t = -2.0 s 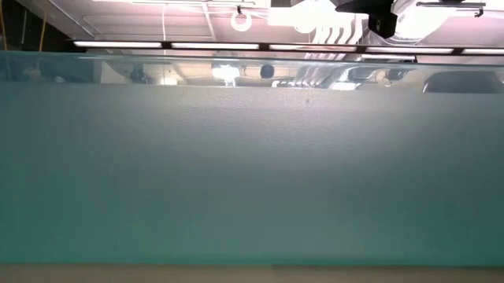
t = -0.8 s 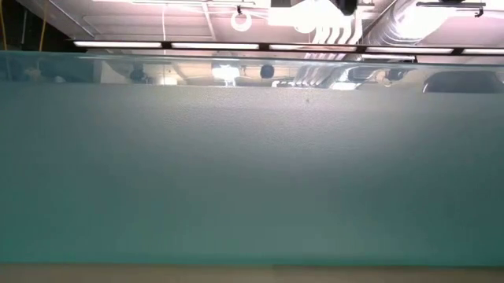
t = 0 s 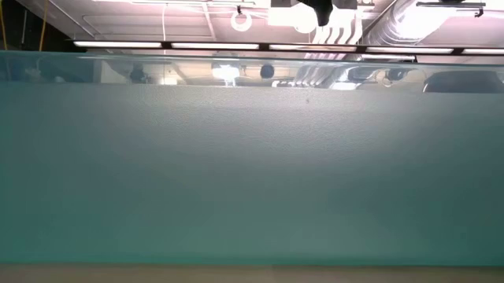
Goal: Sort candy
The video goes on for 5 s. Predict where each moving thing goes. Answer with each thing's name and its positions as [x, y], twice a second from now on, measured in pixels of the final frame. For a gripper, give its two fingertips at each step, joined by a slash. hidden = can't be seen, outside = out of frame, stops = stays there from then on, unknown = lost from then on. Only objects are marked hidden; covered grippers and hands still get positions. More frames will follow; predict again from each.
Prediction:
robot's left gripper: outside outside outside [194, 15]/[198, 1] [198, 37]/[202, 17] [204, 19]/outside stops
robot's right gripper: outside outside outside [367, 60]/[367, 60] [429, 150]/[429, 150] [427, 172]/[428, 172] [424, 144]/[438, 147] [470, 43]/[485, 65] outside outside outside

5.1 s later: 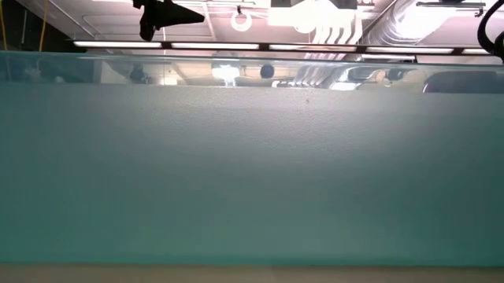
orange-red wrapped candy: hidden hidden hidden [472, 31] [401, 33] hidden hidden hidden hidden hidden hidden
robot's left gripper: [204, 17]/outside [204, 18]/outside [204, 18]/outside [205, 15]/outside outside outside outside outside outside outside outside
robot's right gripper: outside outside outside outside [384, 18]/[384, 18] [401, 107]/[401, 107] [427, 149]/[427, 149] [390, 155]/[390, 155] [423, 162]/[424, 162] [418, 142]/[432, 141] [351, 15]/[358, 43]

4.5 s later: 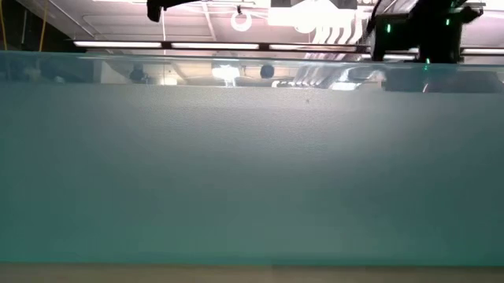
robot's right gripper: [418, 142]/[432, 141] [351, 15]/[358, 43] [352, 23]/[360, 51] [357, 29]/[364, 56] [357, 30]/[364, 56] [357, 29]/[364, 56] outside/[314, 1] outside outside outside outside

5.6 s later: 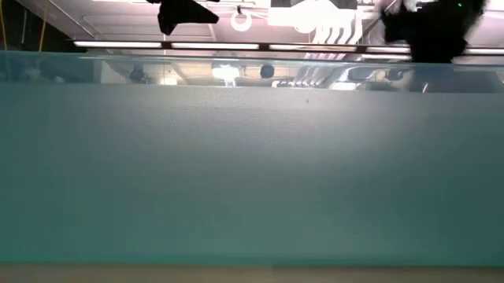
robot's left gripper: [218, 20]/[220, 2] [219, 32]/[222, 9] [218, 26]/[220, 2] [218, 26]/[220, 1] [217, 27]/[220, 2] [218, 25]/[221, 0] [218, 24]/[221, 0] [218, 24]/[221, 0] [218, 23]/outside [212, 9]/outside [211, 10]/outside
robot's right gripper: [403, 103]/[403, 103] [408, 147]/[409, 148] [426, 173]/[426, 173] [416, 171]/[422, 172] [403, 95]/[421, 106] outside outside outside outside outside [432, 74]/[432, 74]

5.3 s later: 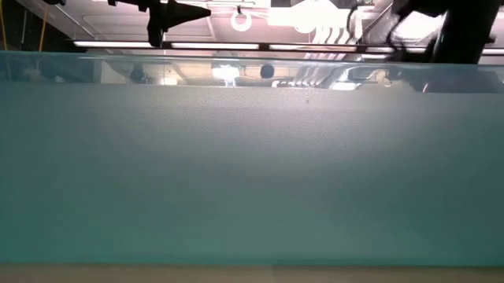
robot's left gripper: [211, 11]/outside [211, 11]/outside [210, 12]/outside [210, 12]/outside [210, 13]/outside [209, 20]/outside [209, 20]/outside [209, 20]/outside [209, 23]/[212, 2] stops
robot's right gripper: [420, 135]/[420, 135] [433, 172]/[433, 172] [415, 171]/[415, 171] [418, 171]/[429, 174] [399, 75]/[417, 92] outside outside outside outside outside [386, 76]/[386, 76]

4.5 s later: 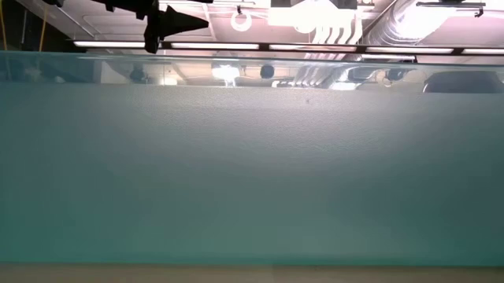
robot's left gripper: [208, 23]/[213, 2] [208, 24]/[212, 4] [207, 25]/[212, 5] [207, 26]/[212, 6] [207, 26]/[212, 6] [207, 26]/[212, 6] [207, 25]/[212, 4] [207, 25]/[212, 5] [207, 22]/[212, 1] outside outside
robot's right gripper: outside [386, 76]/[386, 76] [381, 141]/[381, 141] [414, 160]/[414, 160] [428, 160]/[428, 160] [412, 159]/[412, 159] [409, 159]/[409, 159] [416, 160]/[435, 159] [374, 59]/[389, 75] [356, 42]/[365, 66] [357, 41]/[365, 66]

